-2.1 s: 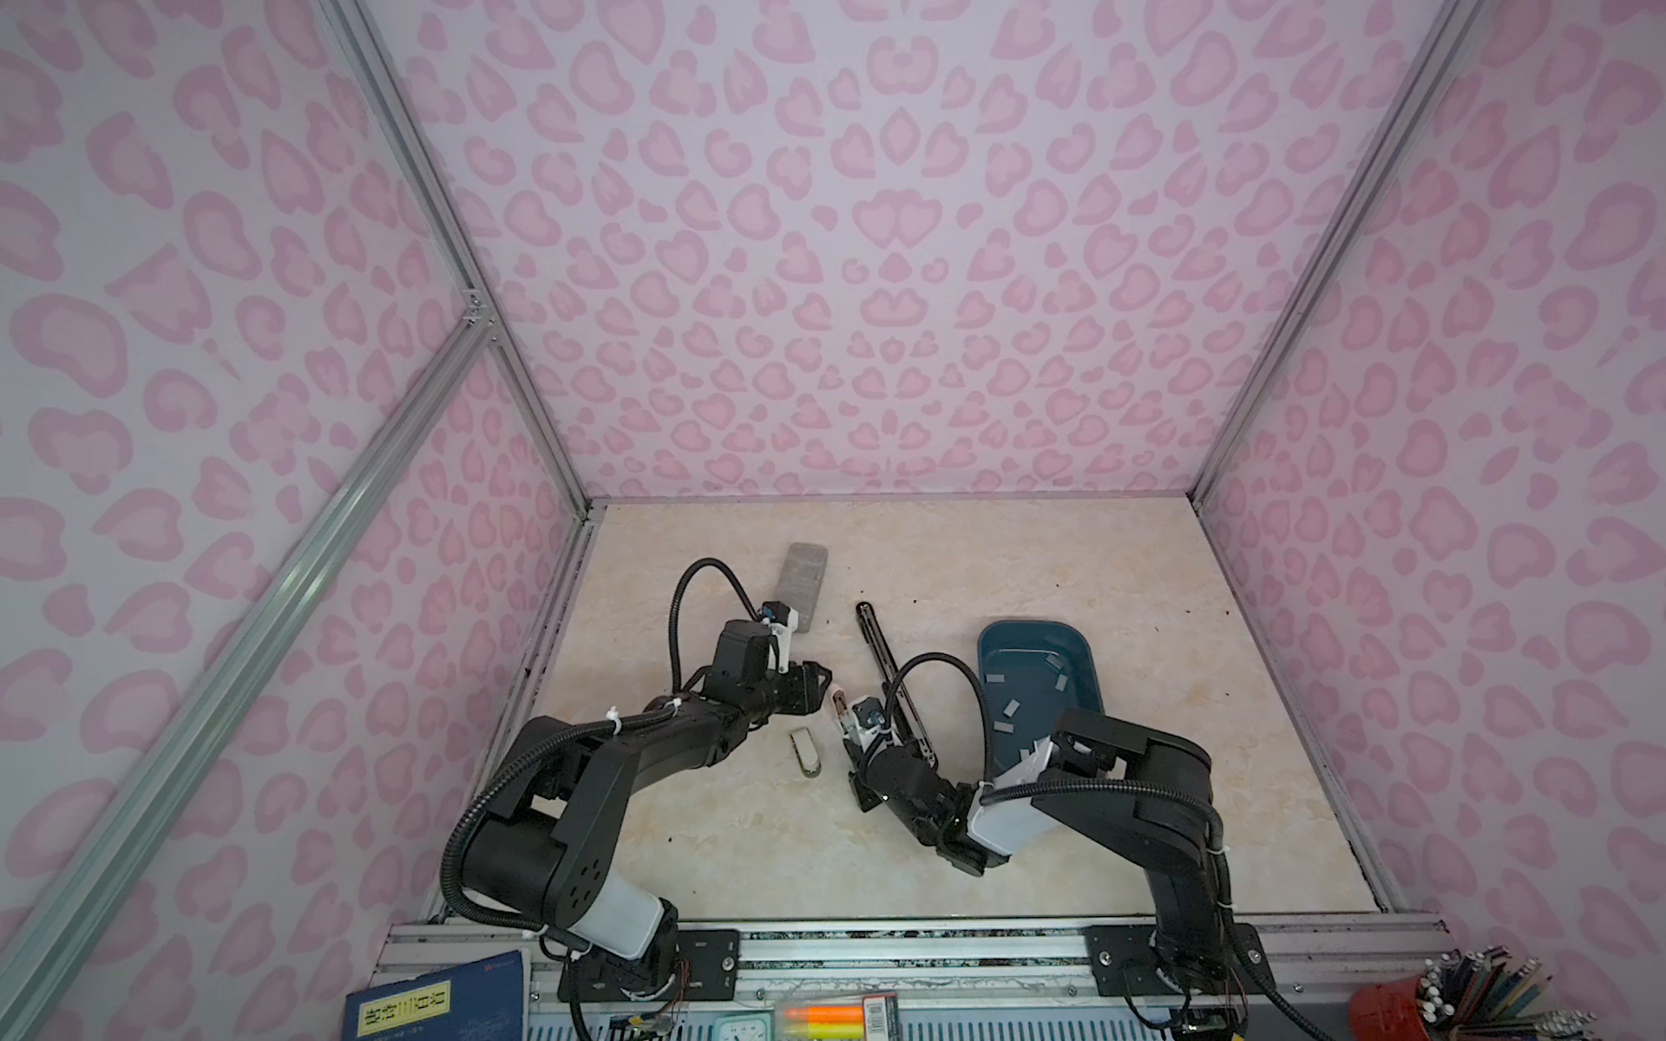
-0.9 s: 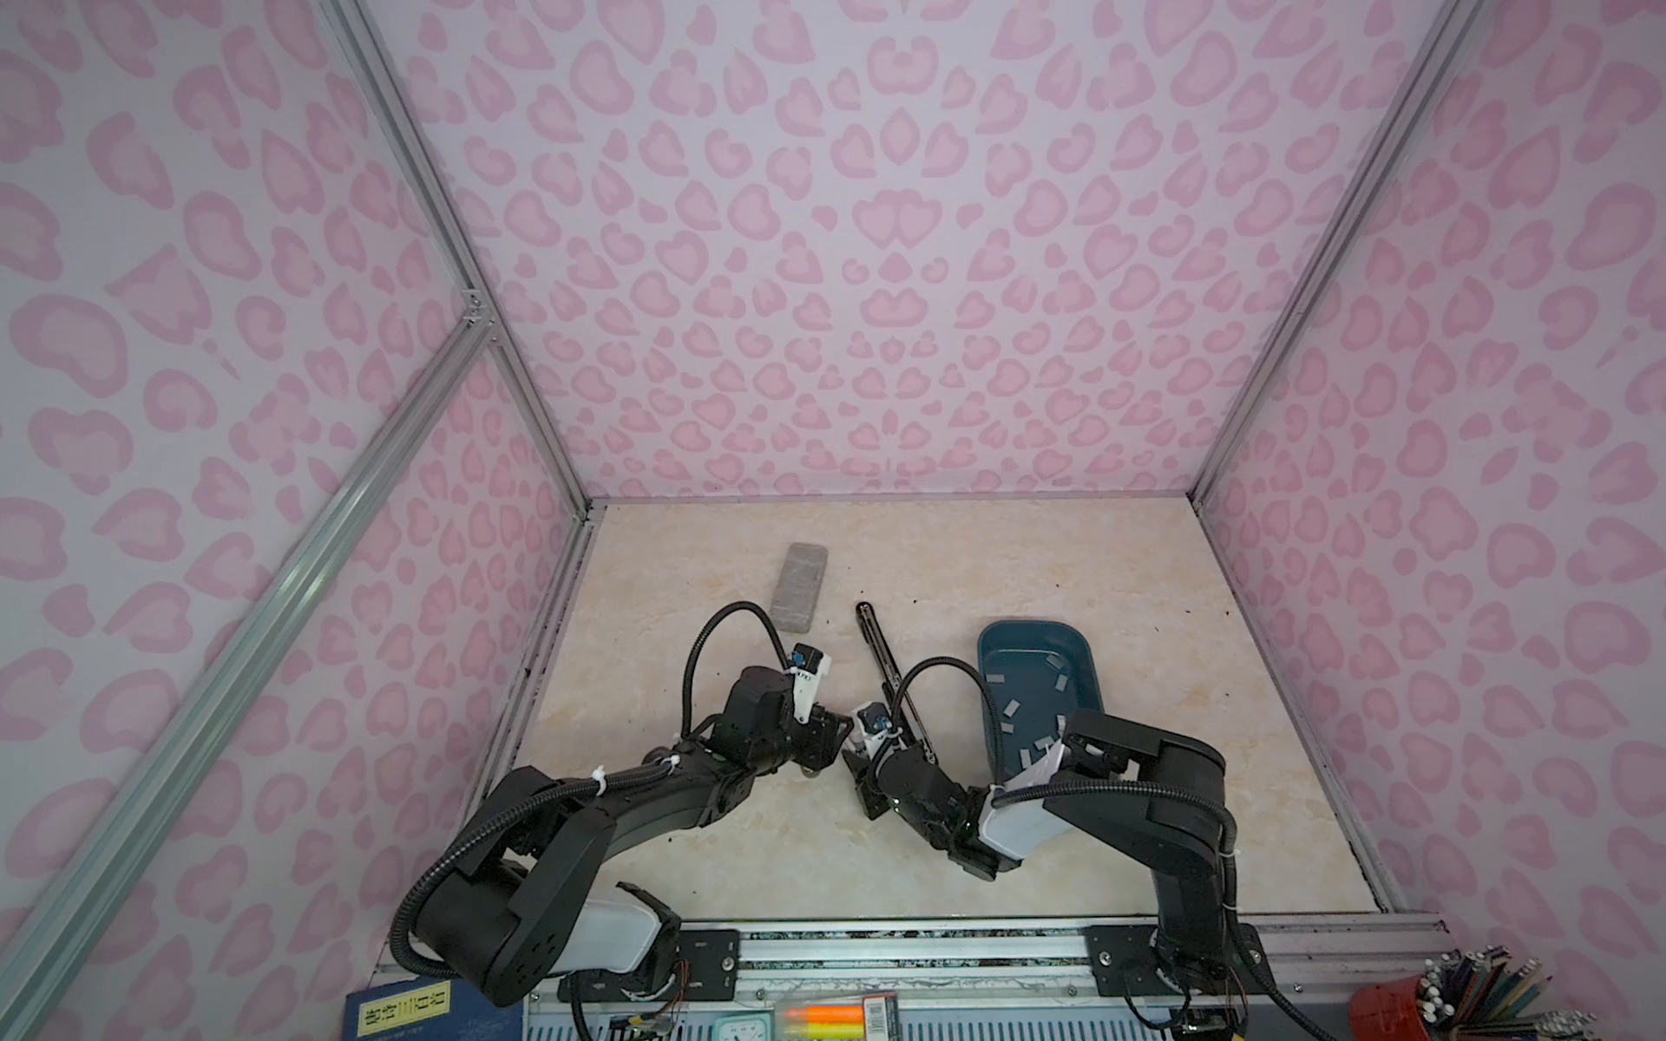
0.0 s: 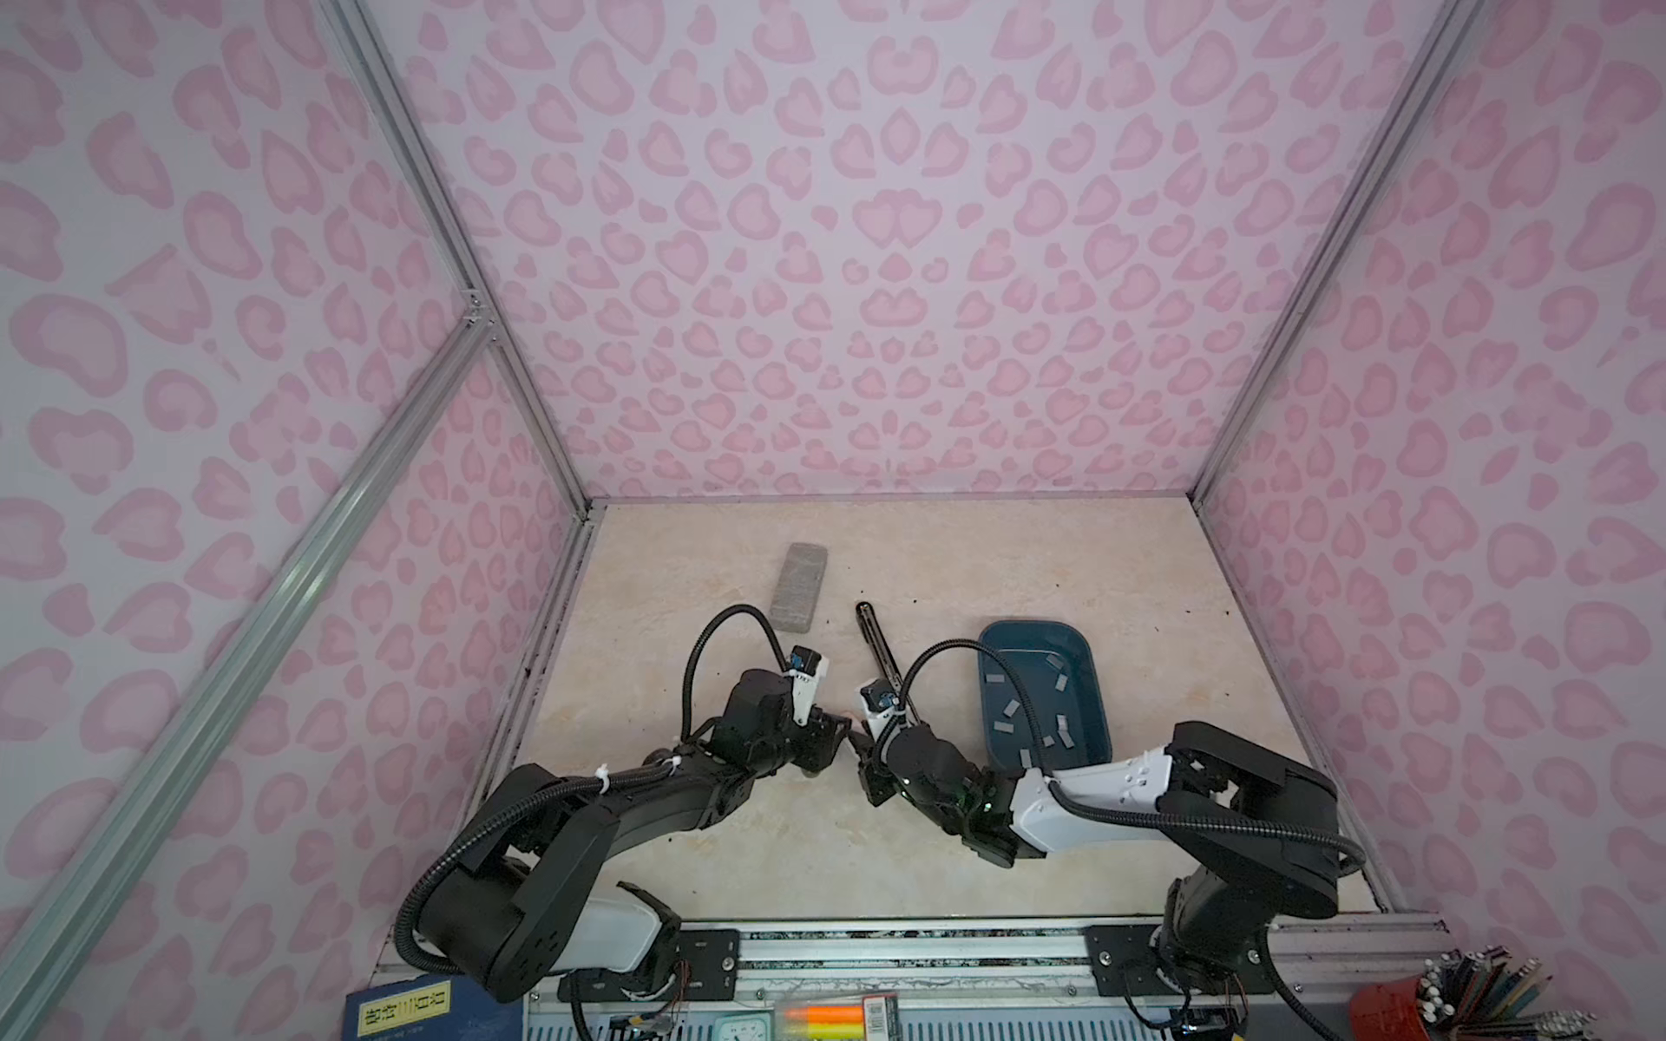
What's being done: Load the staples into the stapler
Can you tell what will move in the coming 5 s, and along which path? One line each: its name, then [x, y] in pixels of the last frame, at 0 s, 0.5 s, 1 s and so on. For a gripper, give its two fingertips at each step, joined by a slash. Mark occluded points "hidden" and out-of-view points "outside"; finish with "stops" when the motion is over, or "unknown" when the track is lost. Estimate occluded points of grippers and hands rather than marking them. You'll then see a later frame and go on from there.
robot's left gripper: [823, 715]/[851, 726] [826, 717]/[852, 728] [825, 720]/[851, 731] [827, 719]/[851, 729] [819, 698]/[852, 711] [813, 658]/[853, 668] [773, 656]/[829, 645] [798, 651]/[849, 640] [826, 647]/[872, 631] [859, 640]/[895, 619] [858, 622]/[888, 597]
robot's right gripper: [850, 733]/[862, 725] [854, 737]/[864, 731] [852, 736]/[862, 731] [860, 752]/[869, 747] [866, 732]/[885, 722] [912, 746]/[936, 735] [913, 743]/[929, 735] [920, 736]/[926, 734] stops

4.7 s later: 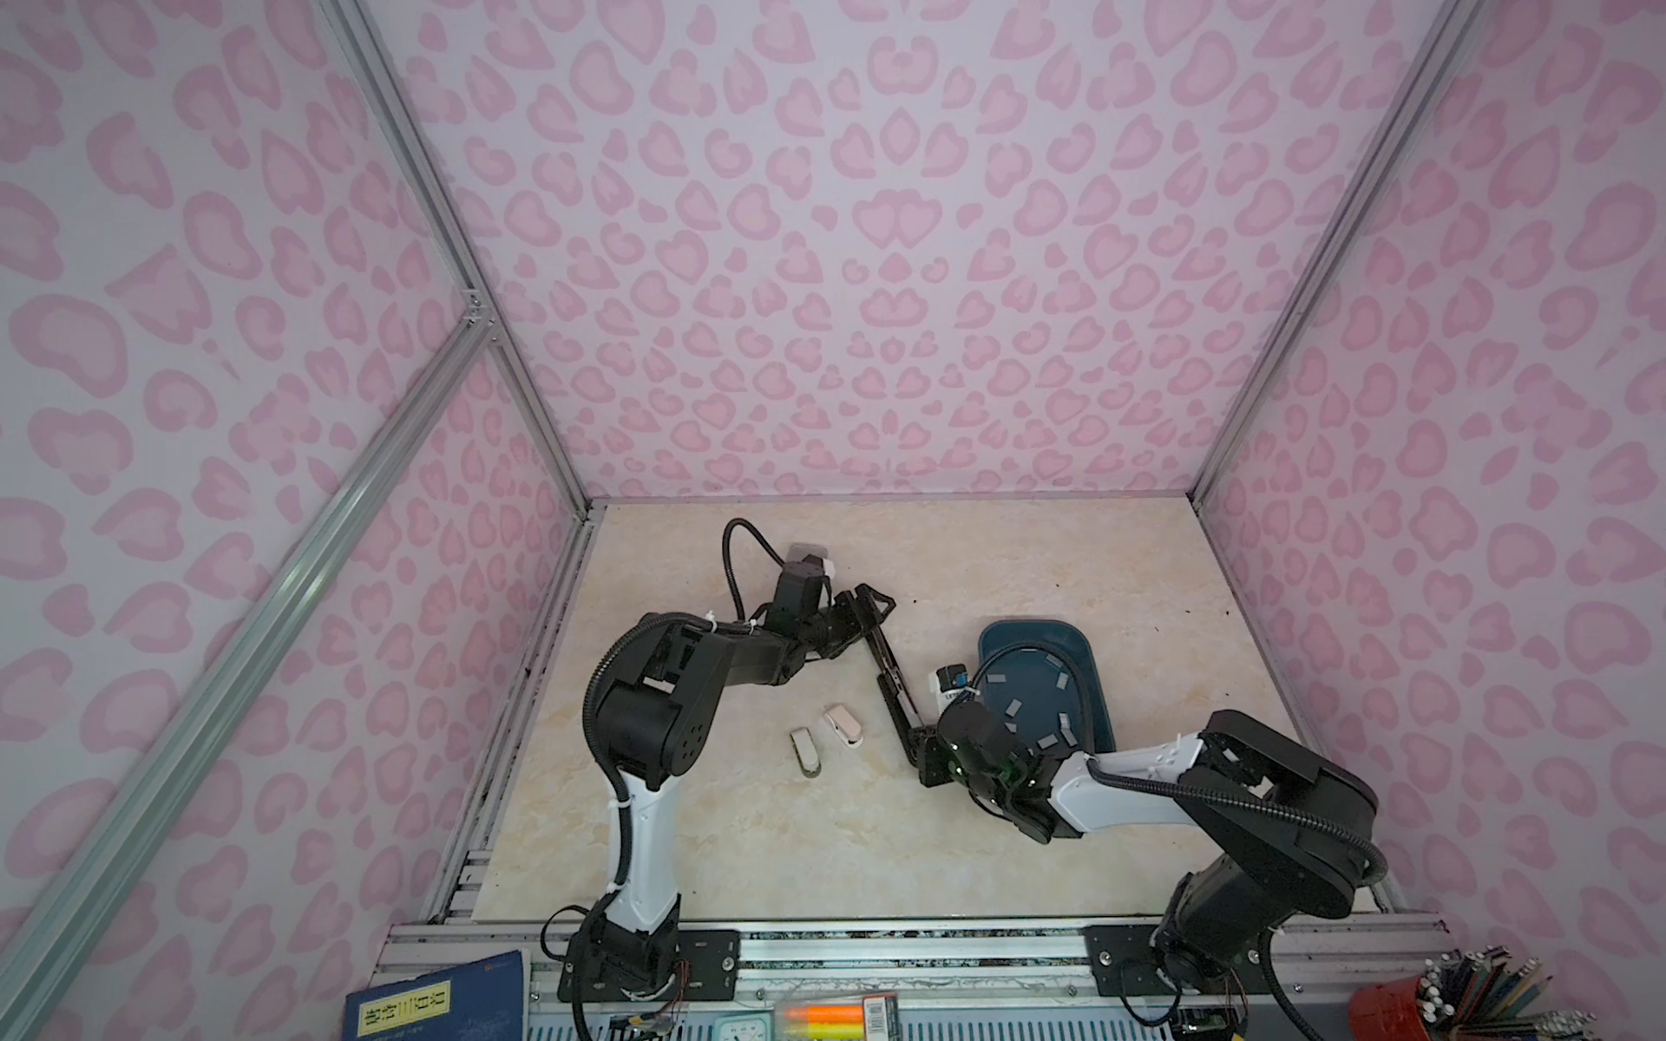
black stapler: [895, 692] [890, 695] [894, 705] [898, 718] [901, 724] [902, 730] [907, 739] stops
robot's left gripper: [860, 631]/[893, 606] [860, 623]/[888, 602] [874, 625]/[902, 613] [882, 622]/[910, 620] [883, 624]/[912, 627] [894, 633]/[919, 640] [895, 655]/[928, 670] [883, 656]/[928, 677] [889, 619]/[940, 639] [869, 645]/[921, 660] [865, 673]/[911, 689]

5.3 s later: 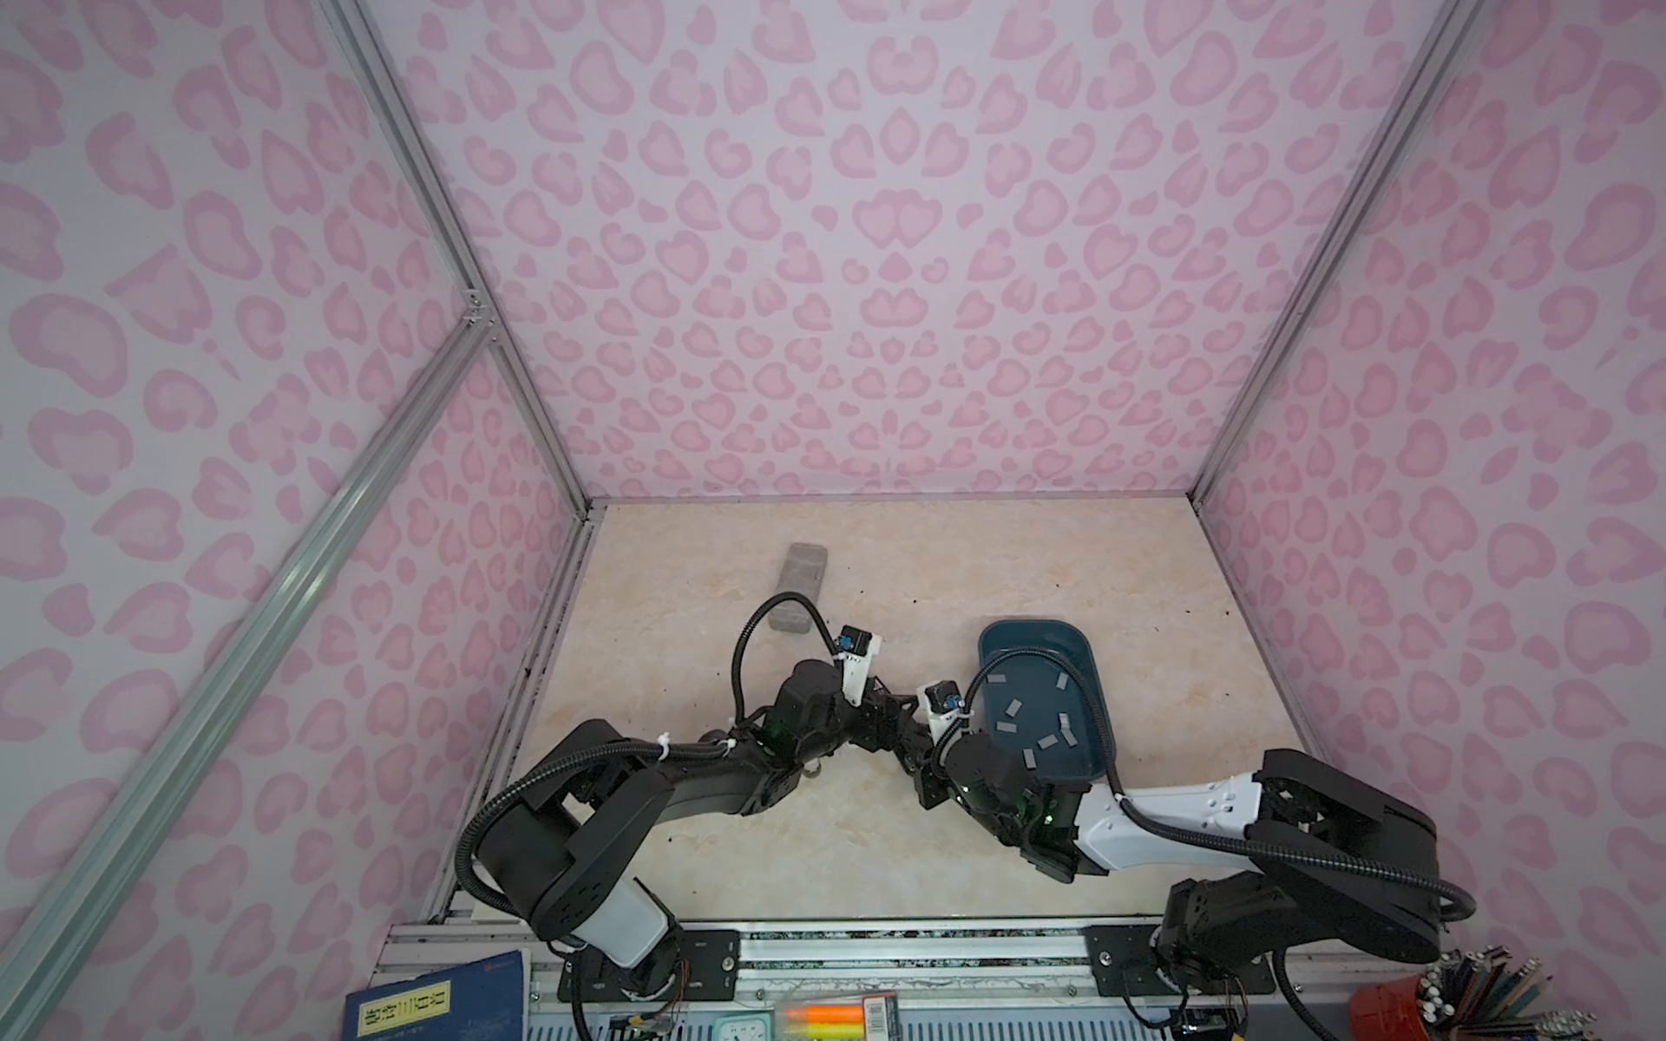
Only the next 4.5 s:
black stapler: [914, 747] [908, 742] [901, 733] [895, 726] stops
robot's left gripper: [875, 682]/[917, 700] [876, 690]/[916, 707] [875, 688]/[915, 705] [846, 630]/[900, 649] [700, 572]/[777, 569] [597, 667]/[664, 643] [618, 647]/[683, 631] [633, 643]/[698, 633] stops
robot's right gripper: [903, 735]/[916, 729] [902, 732]/[909, 729] [900, 733]/[907, 731] [908, 698]/[940, 689] [1069, 592]/[1122, 599] [1176, 656]/[1233, 680] [1114, 633]/[1169, 642] [1102, 630]/[1168, 639] stops

